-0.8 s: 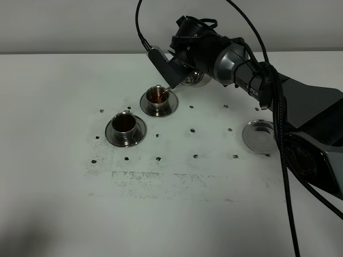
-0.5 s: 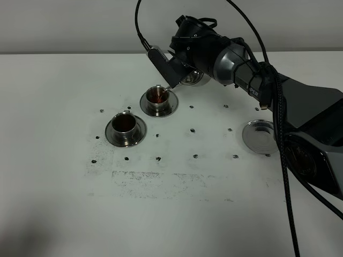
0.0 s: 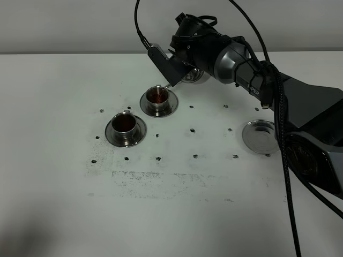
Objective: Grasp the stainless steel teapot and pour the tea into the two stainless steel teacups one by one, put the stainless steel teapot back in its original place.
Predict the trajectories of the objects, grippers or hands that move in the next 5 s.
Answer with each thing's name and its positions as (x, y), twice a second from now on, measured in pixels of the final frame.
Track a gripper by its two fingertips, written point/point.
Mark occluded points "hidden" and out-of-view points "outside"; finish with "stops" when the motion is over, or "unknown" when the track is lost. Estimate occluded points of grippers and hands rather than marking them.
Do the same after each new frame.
stainless steel teapot: (192, 69) (189, 65) (188, 63) (188, 63) (188, 63) (188, 63) (189, 62) (191, 67) (195, 92) (195, 114) (222, 118)
black robot gripper: (210, 67)/(211, 60) (207, 63)/(208, 57) (206, 61)/(207, 55) (206, 61)/(207, 55) (206, 61)/(207, 55) (206, 61)/(207, 55) (207, 64)/(209, 57) (211, 77)/(214, 71) (214, 110)/(219, 105) (212, 134)/(218, 130) (237, 140)/(243, 136)

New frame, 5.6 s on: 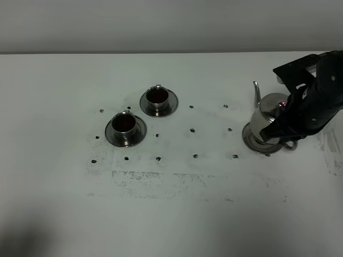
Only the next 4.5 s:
stainless steel teapot: (271, 118) (270, 120) (269, 122) (267, 124) stops
black robot gripper: (284, 143)/(290, 139) (282, 146)/(288, 142) (281, 147)/(287, 143) (279, 148)/(286, 144) (277, 144)/(294, 141) (280, 127)/(298, 128) outside outside outside outside

